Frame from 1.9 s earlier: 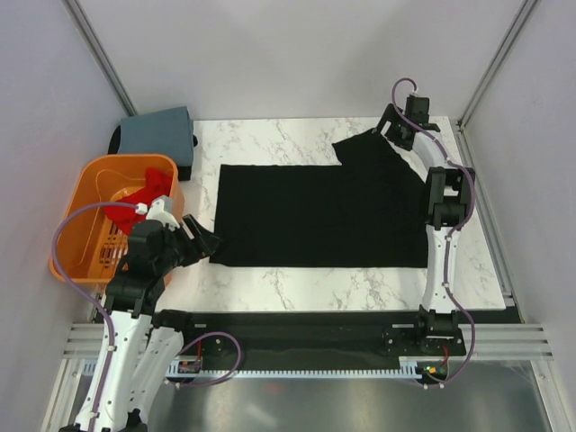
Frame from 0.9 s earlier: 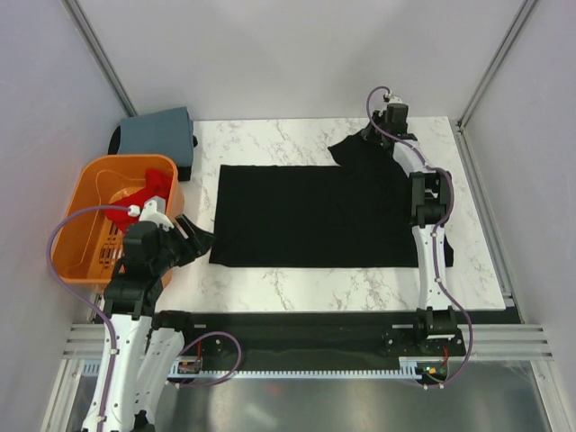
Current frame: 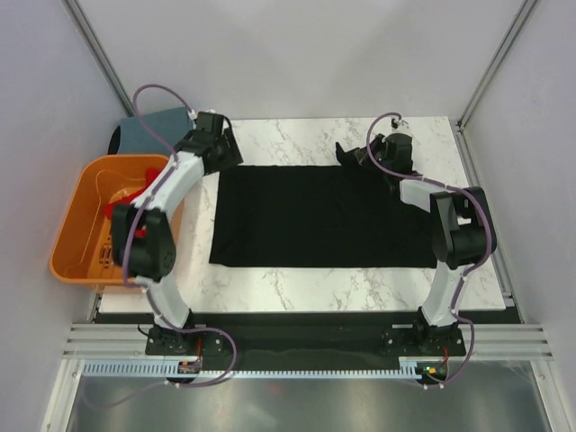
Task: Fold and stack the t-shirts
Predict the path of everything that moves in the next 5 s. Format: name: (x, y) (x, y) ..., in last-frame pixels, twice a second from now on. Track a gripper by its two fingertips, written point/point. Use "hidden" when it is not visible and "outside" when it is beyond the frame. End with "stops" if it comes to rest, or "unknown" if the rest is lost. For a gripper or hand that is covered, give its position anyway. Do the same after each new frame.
black t-shirt: (331, 214) (329, 215) (329, 215) (332, 214) (333, 214) (331, 216) (328, 219) (328, 220) (330, 221) (331, 225) (331, 227)
robot's left gripper: (219, 168)/(238, 161) (216, 166)/(232, 160) (222, 168)/(234, 164) (230, 168)/(230, 168) (226, 177)/(226, 177) (219, 181)/(234, 175) (221, 166)/(234, 161) (228, 165)/(228, 165) (224, 174)/(224, 174) (217, 174)/(217, 174) (223, 165)/(223, 165)
robot's right gripper: (358, 152)/(358, 152) (352, 166)/(352, 166) (355, 167)/(355, 167) (354, 164)/(354, 164) (370, 143)/(370, 143) (387, 171)/(387, 171) (382, 193)/(382, 193) (383, 194)/(383, 194) (403, 177)/(403, 177) (407, 190)/(407, 190) (410, 199)/(410, 199)

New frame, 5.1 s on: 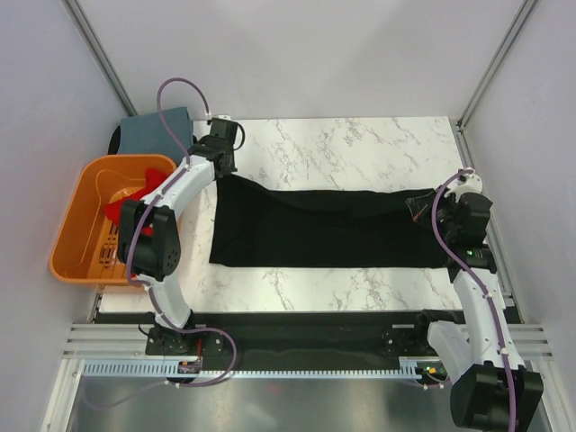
black t-shirt: (331, 228) (329, 231) (327, 233) (326, 229) (324, 214) (329, 219) (327, 219) stops
robot's left gripper: (221, 169)/(221, 169) (210, 202)/(210, 202) (198, 216)/(226, 212) (241, 220)/(268, 220) (263, 240)/(287, 241) (319, 279)/(344, 281) (290, 266)/(317, 266) (266, 279)/(293, 275) (265, 301)/(290, 297) (282, 299)/(299, 295) (296, 298)/(296, 298)
robot's right gripper: (410, 200)/(410, 200) (423, 211)/(423, 211) (422, 219)/(443, 239) (379, 224)/(397, 243) (362, 162)/(380, 179) (321, 141)/(339, 153) (322, 136)/(341, 148) (338, 227)/(362, 235) (358, 278)/(383, 289) (353, 295)/(366, 300) (355, 298)/(355, 298)

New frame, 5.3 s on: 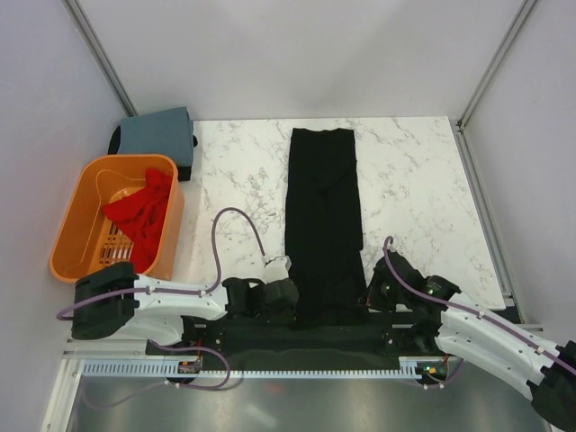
black t-shirt: (324, 228) (323, 219) (322, 201) (322, 194) stops
robot's left gripper: (297, 314)/(297, 314) (300, 295)/(300, 295) (290, 235)/(290, 235) (289, 213)/(290, 213) (273, 177)/(284, 169) (249, 216)/(261, 211) (216, 244)/(229, 242) (217, 240)/(229, 238) (235, 242)/(246, 240) (266, 254)/(283, 249) (286, 254)/(295, 251)
robot's right gripper: (359, 303)/(359, 303) (361, 280)/(361, 280) (358, 232)/(358, 232) (354, 215)/(354, 215) (354, 145)/(373, 153) (325, 235)/(344, 237) (323, 230)/(339, 232) (320, 176)/(337, 177) (356, 200)/(376, 203) (351, 244)/(366, 248) (351, 244)/(356, 245)

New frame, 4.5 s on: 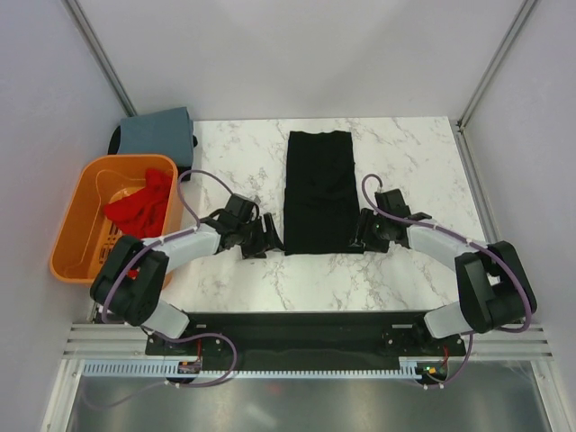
black t-shirt: (322, 193) (322, 193) (320, 206) (315, 232) (325, 248) (327, 248) (326, 241) (326, 228) (330, 221) (332, 224) (334, 231)
robot's left gripper: (267, 255)/(284, 249) (287, 254)/(294, 252) (289, 254)/(289, 254) (293, 284)/(293, 284) (297, 283)/(297, 283) (289, 250)/(289, 250) (283, 218)/(283, 218) (289, 198)/(293, 197) (280, 174)/(296, 170) (307, 239)/(316, 236) (303, 242)/(315, 240)
robot's right gripper: (350, 243)/(365, 248) (352, 244)/(355, 245) (356, 252)/(356, 252) (369, 267)/(369, 267) (381, 257)/(381, 257) (371, 239)/(371, 239) (358, 209)/(358, 209) (359, 199)/(359, 199) (353, 172)/(379, 180) (340, 227)/(360, 237) (348, 237)/(372, 245)

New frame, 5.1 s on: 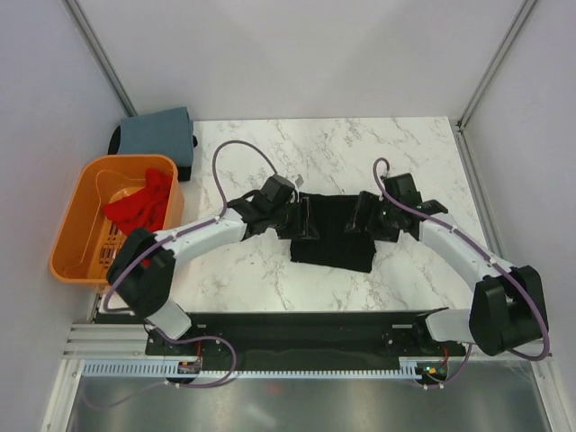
black t-shirt: (334, 232) (337, 230) (349, 220) (350, 226) (356, 251) (358, 251) (355, 246) (336, 230) (256, 165) (229, 144) (203, 127)
robot's left gripper: (304, 236)/(318, 235) (284, 258)/(298, 257) (282, 247)/(300, 246) (268, 249)/(285, 247) (273, 244)/(290, 240) (302, 259)/(316, 255) (332, 248)/(335, 246) (309, 214)/(309, 214) (243, 139)/(243, 139) (217, 115)/(217, 115) (185, 106)/(185, 106)
robot's right gripper: (347, 228)/(372, 236) (342, 207)/(366, 213) (347, 185)/(371, 193) (310, 229)/(335, 233) (332, 263)/(359, 264) (331, 253)/(359, 255) (333, 256)/(361, 259) (345, 248)/(370, 253) (330, 268)/(351, 270) (326, 264)/(345, 265) (326, 263)/(344, 264)

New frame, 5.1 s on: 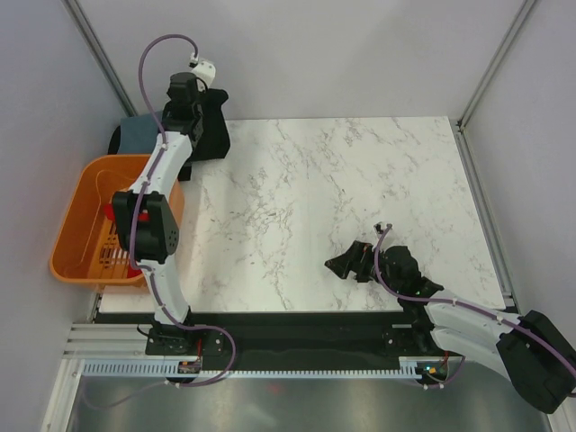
black t-shirt: (200, 125) (180, 107) (171, 112) (162, 124) (164, 121) (163, 124) (161, 128) (156, 127) stops
robot's left gripper: (181, 100)/(181, 100) (163, 85)/(163, 85) (149, 83)/(149, 83) (140, 94)/(140, 94) (144, 91)/(144, 91) (147, 93)/(147, 93) (151, 102)/(151, 102) (120, 105)/(123, 106) (100, 111)/(129, 114) (84, 116)/(113, 108) (105, 146)/(133, 135)

